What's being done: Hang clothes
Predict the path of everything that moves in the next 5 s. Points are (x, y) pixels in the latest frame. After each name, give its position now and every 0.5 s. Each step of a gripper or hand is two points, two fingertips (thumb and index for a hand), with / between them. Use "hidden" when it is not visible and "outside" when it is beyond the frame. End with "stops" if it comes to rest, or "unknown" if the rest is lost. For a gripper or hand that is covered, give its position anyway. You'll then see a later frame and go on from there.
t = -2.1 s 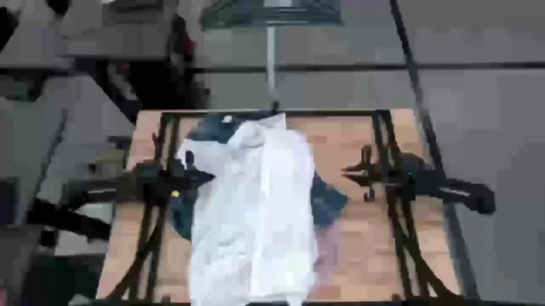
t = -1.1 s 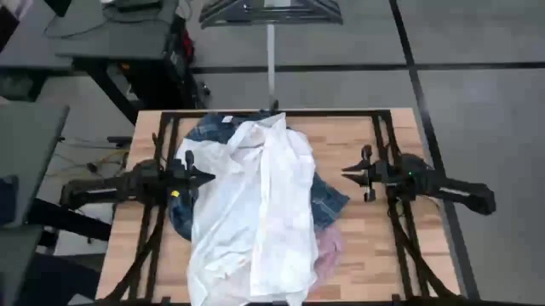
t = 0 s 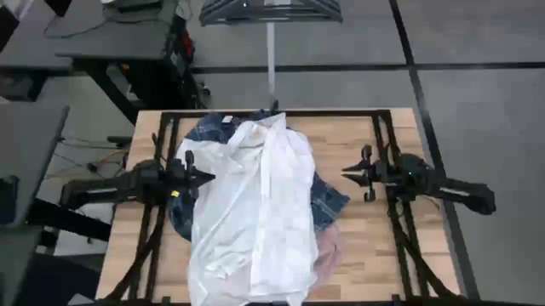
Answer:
dark gray hanger: (271, 10) (271, 10) (271, 10) (271, 10) (271, 10) (271, 10) (270, 11) (270, 12) (272, 14) (276, 13) (282, 10)
hand on the right: outside outside outside outside (404, 280)/(414, 265) (400, 272)/(410, 257) (390, 267)/(401, 251) (382, 269)/(393, 254) (374, 274)/(384, 258) (380, 280)/(388, 265) (395, 288)/(401, 272)
robot's left gripper: (216, 179)/(216, 179) (216, 175)/(216, 175) (212, 159)/(212, 159) (211, 156)/(211, 156) (210, 154)/(210, 154) stops
robot's right gripper: (342, 174)/(342, 171) (342, 171)/(342, 168) (371, 124)/(371, 123) (362, 81)/(364, 81) (373, 18)/(376, 17) (345, 14)/(349, 11) (332, 24)/(339, 18) (325, 30)/(330, 23) (318, 33)/(321, 26) (319, 30)/(319, 29) (328, 16)/(328, 15)

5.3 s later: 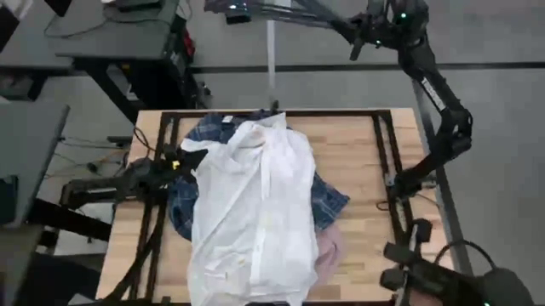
dark gray hanger: (285, 9) (280, 54) (270, 113) (262, 164) (267, 170) (272, 176) stops
hand on the right: (404, 293)/(409, 277) outside outside outside outside outside (391, 263)/(400, 247) (381, 247)/(392, 233) (377, 244)/(387, 230) (376, 250)/(385, 234) (376, 256)/(384, 240)
robot's left gripper: (208, 151)/(208, 151) (201, 142)/(201, 142) (209, 123)/(209, 123) (214, 121)/(214, 121) (210, 116)/(212, 118) (201, 88)/(205, 90) (207, 88)/(210, 90) stops
robot's right gripper: (333, 22)/(333, 21) (338, 55)/(338, 54) (321, 118)/(321, 118) (309, 164)/(309, 163) (318, 149)/(322, 148) (337, 51)/(340, 50) (334, 22)/(339, 16) (330, 16)/(338, 8) (327, 16)/(335, 8) (324, 20)/(330, 12) (318, 26)/(321, 17)

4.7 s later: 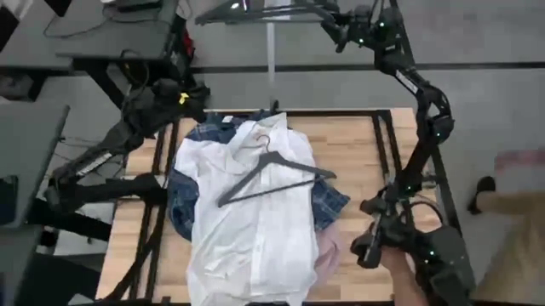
dark gray hanger: (265, 10) (268, 10) (278, 4) (287, 3) (295, 11) (292, 12) (289, 14) (284, 34) (275, 81) (265, 128) (261, 157)
hand on the right: (376, 254)/(384, 238) (376, 257)/(383, 241) (385, 258)/(391, 241) (408, 271)/(412, 254) (432, 294)/(436, 277) (423, 297)/(430, 284) (414, 299)/(425, 290) (409, 301)/(422, 293) outside outside outside
robot's left gripper: (207, 87)/(210, 88) (207, 87)/(210, 88) (207, 87)/(210, 88) (207, 87)/(210, 89) (207, 87)/(210, 89) (202, 84)/(205, 87) (199, 82)/(202, 85) (193, 77)/(197, 81) (179, 67)/(184, 71) (185, 74)/(189, 78) (191, 81)/(195, 85)
robot's right gripper: (321, 23)/(326, 15) (318, 23)/(320, 17) (325, 10)/(325, 9) (337, 5)/(337, 4) (348, 16)/(348, 15) (338, 44)/(337, 43) (339, 30)/(339, 28) (335, 35)/(335, 34) (301, 97)/(301, 96) (290, 140)/(291, 140) (302, 134)/(306, 134)

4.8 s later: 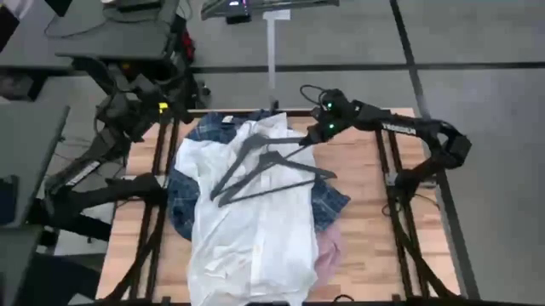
dark gray hanger: (270, 6) (270, 6) (270, 6) (270, 6) (270, 6) (264, 6) (265, 6) (271, 5) (283, 4) (284, 9) (271, 43)
hand on the right: outside outside (394, 287)/(406, 274) (386, 241)/(397, 228) (377, 230)/(387, 217) (375, 242)/(385, 227) (375, 252)/(383, 236) (377, 255)/(384, 239) (392, 265)/(399, 248) outside outside
robot's left gripper: (186, 76)/(190, 79) (196, 86)/(200, 90) (211, 84)/(215, 86) (215, 75)/(219, 77) (215, 75)/(219, 77) (215, 75)/(219, 77) (215, 75)/(219, 77) (215, 77)/(219, 79) (215, 77)/(219, 79) (209, 76)/(212, 79) (205, 90)/(208, 92)
robot's right gripper: (299, 143)/(301, 143) (311, 114)/(315, 114) (342, 28)/(351, 22) (335, 9)/(344, 1) (329, 7)/outside (319, 17)/(326, 8) (317, 23)/(321, 15) (318, 21)/(318, 20) (327, 13)/(327, 12) (335, 27)/(335, 26) (328, 58)/(328, 57)

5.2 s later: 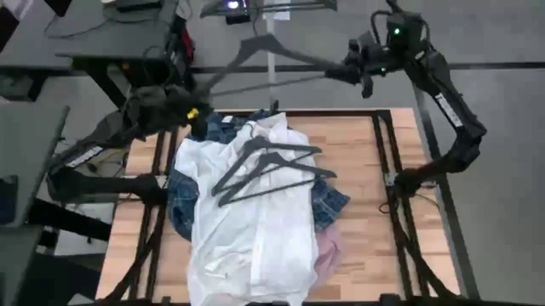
dark gray hanger: (265, 62) (256, 112) (252, 159) (255, 186) (259, 202) (267, 207) stops
robot's left gripper: (211, 105)/(214, 108) (207, 134)/(210, 138) (207, 138)/(209, 142) (208, 145)/(210, 149) (208, 146)/(210, 151) (216, 146)/(218, 150) (220, 147)/(223, 151) (221, 153)/(224, 156) (223, 147)/(226, 150) stops
robot's right gripper: (325, 76)/(324, 75) (312, 120)/(312, 120) (297, 173)/(297, 173) (290, 197)/(290, 197) (304, 210)/(310, 207) (312, 168)/(319, 164) (307, 144)/(312, 139) (312, 149)/(316, 147) (307, 157)/(310, 156) (302, 168)/(305, 165) (297, 163)/(299, 162)

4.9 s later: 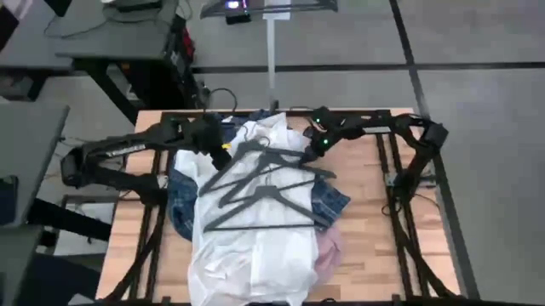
dark gray hanger: (253, 161) (253, 160) (252, 159) (252, 153) (256, 119) (282, 91) (292, 84) (293, 83) (295, 88) (302, 93) (301, 100)
robot's left gripper: (224, 146)/(227, 149) (225, 147)/(227, 150) (225, 148)/(227, 151) (225, 148)/(227, 151) (228, 140)/(230, 143) (235, 128)/(240, 133) (242, 133)/(247, 137) (245, 136)/(249, 140) (246, 140)/(246, 140) (234, 118)/(234, 118) (234, 115)/(234, 115)
robot's right gripper: (298, 164)/(300, 162) (297, 159)/(299, 159) (293, 155)/(297, 155) (287, 156)/(287, 156) (295, 130)/(295, 130) (326, 109)/(326, 109) (333, 107)/(333, 107) (334, 106)/(334, 106) (334, 110)/(335, 110) (343, 115)/(343, 115) (343, 125)/(344, 125)

